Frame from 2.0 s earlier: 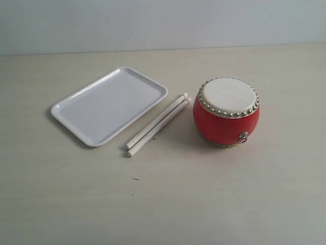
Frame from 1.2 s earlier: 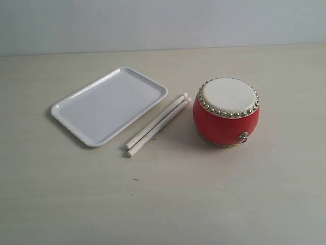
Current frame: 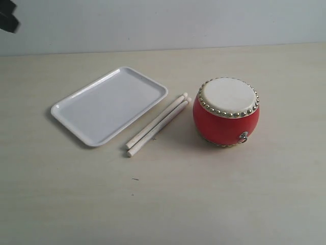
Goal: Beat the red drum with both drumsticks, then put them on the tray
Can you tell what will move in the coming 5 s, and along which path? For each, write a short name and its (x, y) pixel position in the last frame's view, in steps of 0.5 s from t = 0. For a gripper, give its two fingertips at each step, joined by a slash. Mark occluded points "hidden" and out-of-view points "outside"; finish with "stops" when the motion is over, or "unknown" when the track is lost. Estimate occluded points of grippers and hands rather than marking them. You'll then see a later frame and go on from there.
robot's left gripper: (21, 30)/(21, 30) (109, 82)/(109, 82) (133, 107)/(140, 114) (138, 109)/(148, 124) (144, 112)/(155, 126) (143, 117)/(154, 132) (143, 117)/(153, 131) (142, 118)/(152, 132) (142, 118)/(152, 132) (140, 122)/(150, 134) (140, 122)/(149, 134)

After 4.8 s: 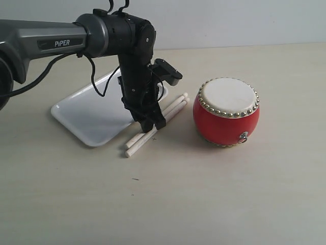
white wooden drumstick: (156, 120) (156, 120) (156, 120) (156, 121) (156, 121) (156, 121) (156, 122) (156, 123) (151, 111) (140, 80) (108, 52)
white wooden drumstick: (157, 128) (157, 128) (157, 128) (160, 131) (169, 140) stops
robot's left gripper: (140, 122)/(149, 134) (140, 122)/(149, 134) (140, 122)/(149, 134) (138, 126)/(148, 138) (139, 127)/(149, 139) (141, 128)/(151, 140) (142, 128)/(152, 139) (142, 130)/(152, 141) (146, 127)/(151, 132) (148, 92)/(154, 97) (88, 72)/(96, 77)

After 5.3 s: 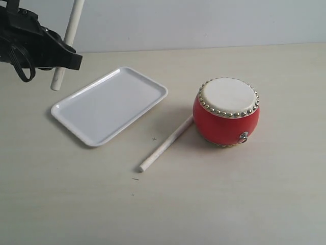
white wooden drumstick: (69, 37) (63, 33) (56, 29) (47, 25) (25, 18) (42, 21) stops
robot's left gripper: (64, 53)/(73, 56) (64, 44)/(74, 48) (65, 44)/(74, 47) (36, 37)/(46, 39) (26, 32)/(36, 33) (40, 36)/(51, 36) stops
robot's right gripper: outside outside outside (184, 69)/(184, 69) (167, 129)/(169, 129) (154, 142)/(163, 144) (151, 128)/(171, 142) (148, 132)/(177, 153) (131, 127)/(158, 151) (128, 127)/(154, 152) (141, 120)/(168, 145)

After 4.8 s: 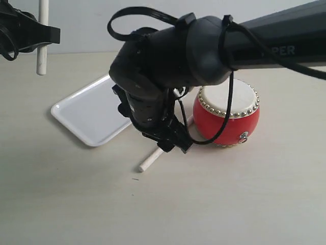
white wooden drumstick: (43, 22) (43, 22) (43, 22) (43, 23) (44, 23) (44, 25) (45, 27) (45, 29) (46, 29) stops
robot's left gripper: (41, 36)/(51, 38) (41, 36)/(51, 38) (41, 36)/(51, 38) (41, 36)/(51, 38) (41, 38)/(52, 39) (41, 37)/(52, 39) (42, 40)/(52, 42) (43, 45)/(53, 46) (44, 45)/(54, 47) (44, 45)/(54, 47) (44, 49)/(54, 51)
robot's right gripper: (141, 122)/(168, 146) (157, 128)/(182, 151) (151, 137)/(175, 159) (153, 142)/(177, 164) (153, 142)/(177, 163) (153, 142)/(177, 163) (153, 142)/(177, 163) (152, 141)/(176, 163) (144, 143)/(166, 167) (144, 145)/(168, 167) (143, 147)/(168, 167)

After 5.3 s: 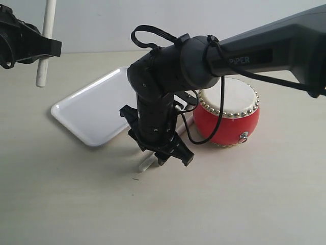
white wooden drumstick: (47, 32) (47, 32) (47, 32) (47, 32) (47, 32) (47, 33) (47, 33) (47, 33) (50, 42) (63, 67) (83, 88)
white wooden drumstick: (169, 141) (169, 141) (169, 141) (170, 141) (170, 141) (171, 140) (171, 139) (169, 130) (158, 94) (185, 51) (231, 48)
robot's left gripper: (44, 49)/(54, 51) (44, 49)/(54, 51) (44, 49)/(54, 51) (44, 49)/(54, 51) (44, 49)/(54, 51) (44, 49)/(54, 51) (44, 50)/(54, 52) (44, 50)/(54, 52) (44, 56)/(54, 58) (48, 96)/(57, 99) (63, 119)/(71, 123)
robot's right gripper: (146, 150)/(164, 164) (144, 150)/(167, 167) (150, 155)/(168, 166) (149, 150)/(167, 161) (153, 151)/(166, 159) (156, 154)/(163, 158) (157, 153)/(164, 157) (157, 151)/(164, 154) (144, 115)/(152, 118) (179, 80)/(190, 78) (253, 63)/(264, 59)

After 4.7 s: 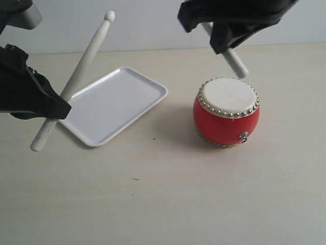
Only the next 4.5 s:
white wooden drumstick: (73, 82) (93, 94) (117, 103) (160, 100) (167, 97) (168, 98) (169, 101) (172, 102) (179, 102) (166, 64)
white wooden drumstick: (213, 35) (246, 59) (276, 84) (291, 113) (300, 127) (295, 122) (280, 106) (284, 72) (301, 70) (293, 128)
robot's left gripper: (58, 109)/(67, 113) (85, 118)/(93, 123) (102, 121)/(110, 126) (141, 119)/(147, 126) (147, 115)/(154, 121) (149, 117)/(156, 124) (150, 122)/(156, 128) (151, 119)/(158, 126) (158, 133)/(164, 139) (143, 72)/(149, 78)
robot's right gripper: (216, 49)/(226, 45) (273, 109)/(282, 104) (291, 117)/(300, 112) (317, 149)/(325, 143) outside (309, 139)/(318, 135) (288, 131)/(298, 129) (293, 88)/(303, 86) (321, 104)/outside (309, 153)/(319, 150)

